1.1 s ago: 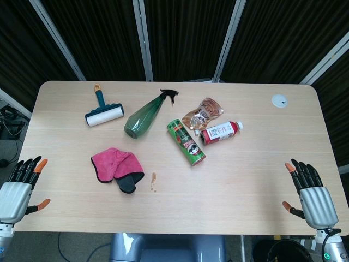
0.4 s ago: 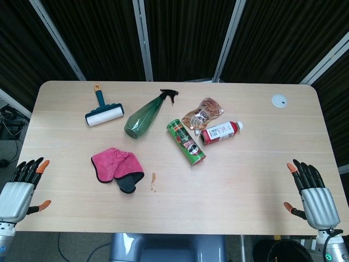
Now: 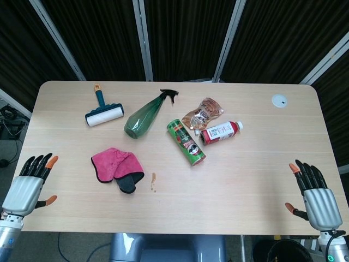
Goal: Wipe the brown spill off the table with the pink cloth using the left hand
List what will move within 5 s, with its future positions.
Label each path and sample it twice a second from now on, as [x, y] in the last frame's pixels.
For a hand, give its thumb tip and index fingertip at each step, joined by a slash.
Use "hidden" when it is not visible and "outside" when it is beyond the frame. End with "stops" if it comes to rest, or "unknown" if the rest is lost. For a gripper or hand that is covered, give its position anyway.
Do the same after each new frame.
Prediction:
pink cloth with dark trim: [118, 169] [118, 169] [119, 169] [122, 169] [134, 168] [163, 173] [167, 185] [150, 178] [130, 168] [146, 179] [154, 184]
left robot hand: [56, 196]/[57, 157] [88, 185]/[96, 153] [105, 176]/[112, 151] [113, 175]/[120, 154] [124, 172]/[129, 159] [150, 175]/[157, 163] [156, 187]/[163, 176] [139, 181]/[144, 170] [119, 173]/[124, 162] [134, 183]/[140, 172] [142, 187]/[149, 176]

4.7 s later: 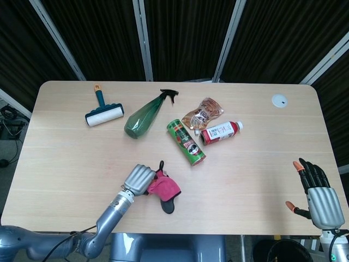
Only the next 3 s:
pink cloth with dark trim: [160, 188] [150, 181] [130, 166] [108, 151] [108, 158] [108, 165] [108, 165]
left robot hand: [148, 191]/[155, 180] [139, 185]/[145, 173] [118, 171]/[123, 159] [96, 157]/[101, 143] [93, 158]/[99, 134] [81, 161]/[83, 125] [58, 184]/[56, 146]

